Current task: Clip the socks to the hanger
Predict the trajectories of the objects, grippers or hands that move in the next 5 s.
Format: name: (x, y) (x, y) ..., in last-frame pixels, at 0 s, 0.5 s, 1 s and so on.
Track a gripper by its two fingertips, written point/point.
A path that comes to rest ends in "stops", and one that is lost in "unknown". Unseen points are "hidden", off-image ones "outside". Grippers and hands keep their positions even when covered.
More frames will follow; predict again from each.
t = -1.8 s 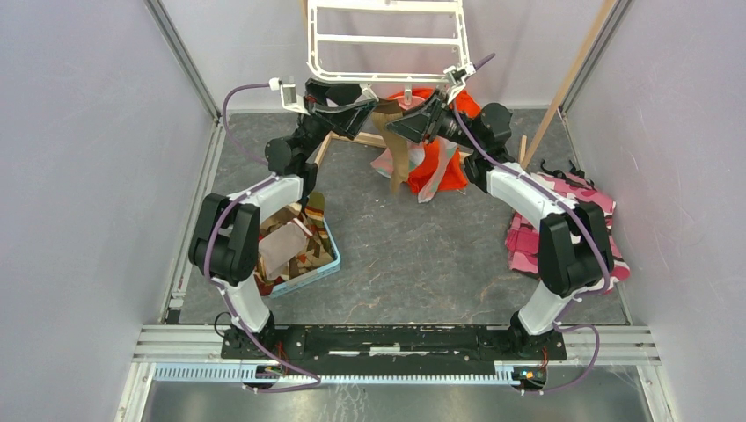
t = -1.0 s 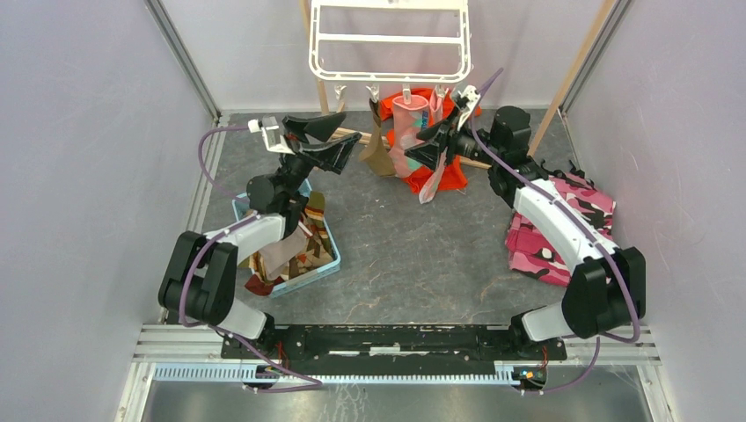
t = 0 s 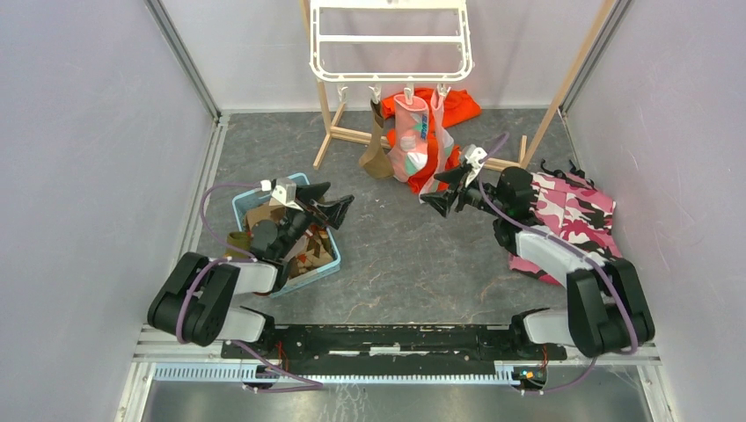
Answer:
brown sock: (377, 147) (377, 146) (378, 147) (375, 147) (382, 142) (391, 137) (391, 136) (379, 139) (375, 128) (371, 132) (379, 132)
pink patterned sock: (409, 138) (409, 134) (410, 133) (408, 135) (415, 133) (430, 125) (433, 125) (408, 137) (401, 133) (400, 138) (404, 142)
pink patterned sock: (437, 145) (436, 147) (436, 146) (436, 144) (442, 141) (461, 129) (466, 124) (440, 148) (422, 146) (421, 154) (423, 155)
robot's left gripper: (330, 182)/(351, 194) (332, 189)/(353, 201) (334, 190)/(355, 204) (335, 191)/(356, 205) (336, 192)/(357, 207) (337, 193)/(358, 208) stops
robot's right gripper: (421, 195)/(434, 176) (410, 165)/(423, 156) (418, 150)/(432, 143) (418, 148)/(431, 142) (422, 145)/(422, 145) (464, 109)/(464, 109) (464, 118)/(468, 116) (466, 139)/(481, 126) (466, 134)/(485, 92) (405, 94)/(419, 52) (397, 95)/(408, 67)

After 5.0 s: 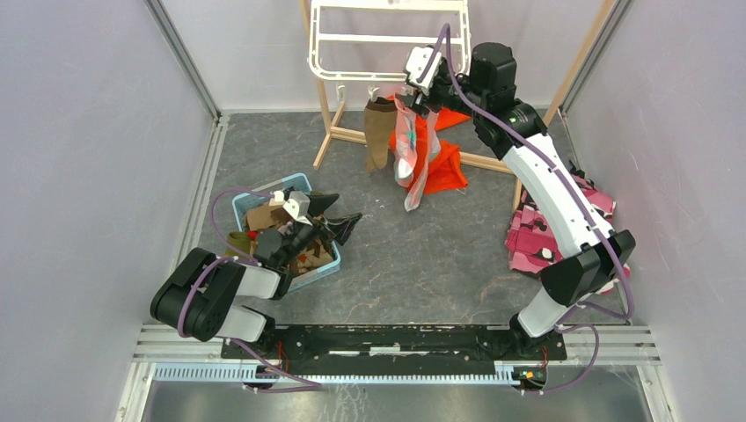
white clip hanger: (389, 36) (388, 36) (391, 36) (409, 39) (439, 41) (464, 35) (452, 33) (447, 35) (449, 39) (457, 42) (457, 43)
brown sock: (379, 132) (375, 138) (372, 132) (389, 137) (421, 148) (462, 137) (491, 151) (486, 146) (473, 145) (465, 150) (451, 156)
pink patterned sock: (404, 142) (403, 143) (403, 143) (418, 143) (454, 155) (487, 145) (517, 147) (511, 138) (503, 138) (498, 140) (483, 139)
pink patterned sock: (423, 155) (423, 155) (423, 156) (438, 153) (482, 160) (496, 149) (513, 155) (516, 132) (514, 138) (513, 131) (508, 131)
robot's right gripper: (396, 95)/(407, 67) (388, 86)/(395, 68) (389, 80)/(392, 70) (413, 78)/(415, 69) (457, 80)/(459, 73) (500, 74)/(502, 66) (532, 68)/(538, 57) (531, 78)/(551, 48) (523, 103)/(548, 66) (489, 177)/(500, 150) (456, 199)/(461, 185)

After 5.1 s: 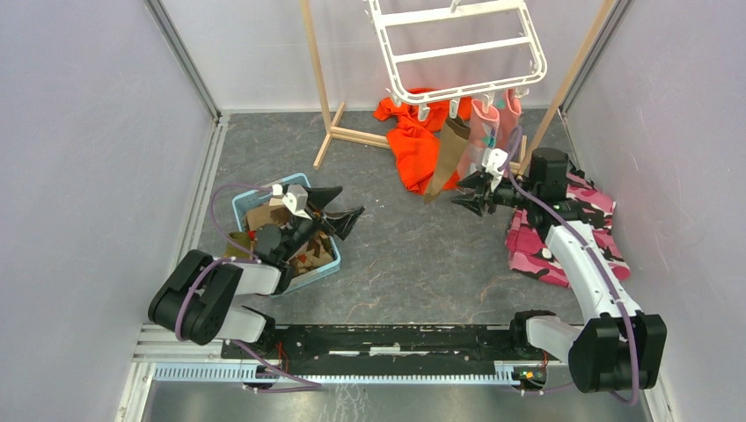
brown sock: (448, 157) (445, 150) (447, 154) (456, 158) (467, 152) stops
pink patterned sock: (480, 139) (482, 138) (485, 139) (491, 138) (500, 135) stops
pink patterned sock: (507, 131) (507, 131) (510, 131) (515, 129) (519, 125) stops
robot's left gripper: (343, 187)/(363, 205) (339, 181)/(358, 200) (328, 193)/(350, 203) (317, 188)/(338, 189) (311, 210)/(334, 210) (306, 216)/(332, 218) (305, 224)/(327, 225) (289, 244)/(306, 244) (294, 233)/(294, 233) (287, 204)/(287, 204) (272, 193)/(272, 193)
robot's right gripper: (450, 199)/(455, 184) (424, 178)/(430, 167) (451, 160)/(463, 153) (461, 180)/(474, 161) (452, 212)/(465, 181) (467, 204)/(484, 174) (465, 207)/(481, 176) (463, 211)/(478, 181) stops

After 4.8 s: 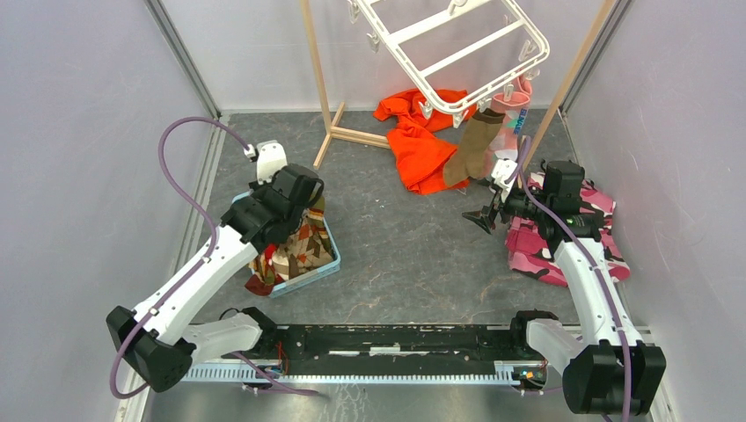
light blue basket of socks: (287, 237) (287, 237) (287, 237) (287, 237) (287, 237) (287, 237) (287, 237) (287, 237) (287, 237) (304, 231) (323, 225)
greyish beige sock: hidden hidden (283, 203) (289, 204) (289, 206) (290, 206) (292, 207) (295, 207) (297, 207) (309, 204) (323, 201)
robot's left gripper: (273, 196)/(273, 196) (272, 208)/(272, 208) (258, 178)/(258, 178) (264, 180)/(264, 180) (260, 211)/(260, 211) (259, 212)/(267, 209) (266, 206)/(287, 199) (289, 234)/(298, 231) (281, 241)/(292, 239) (307, 234)/(307, 234) (342, 219)/(343, 219)
robot's right gripper: (463, 213)/(477, 182) (463, 213)/(476, 183) (462, 214)/(475, 184) (464, 219)/(472, 190) (468, 225)/(473, 196) (483, 217)/(492, 189) stops

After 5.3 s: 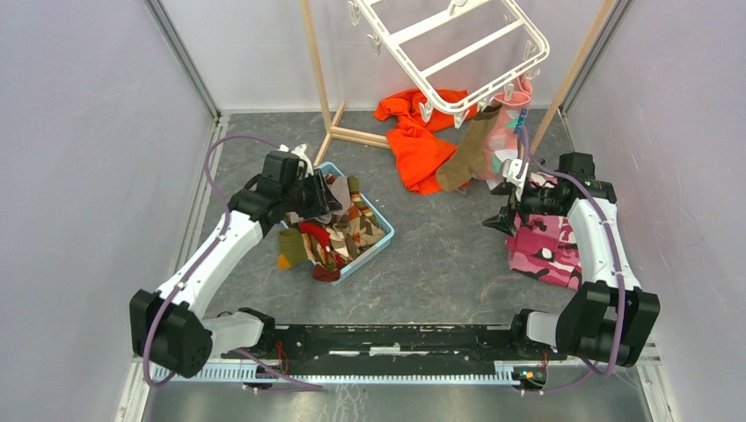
greyish beige sock: (331, 198) (329, 198) (327, 199) (324, 199) (322, 200) (320, 200) (317, 201) (315, 201) (312, 202) stops
robot's left gripper: (334, 209)/(341, 207) (337, 232)/(349, 231) (340, 211)/(340, 211) (336, 193)/(336, 193) (333, 230)/(333, 230) (321, 206)/(345, 205) (316, 202)/(345, 203) (332, 203)/(332, 203) (324, 191)/(324, 191) (324, 193)/(324, 193) (301, 235)/(313, 228)

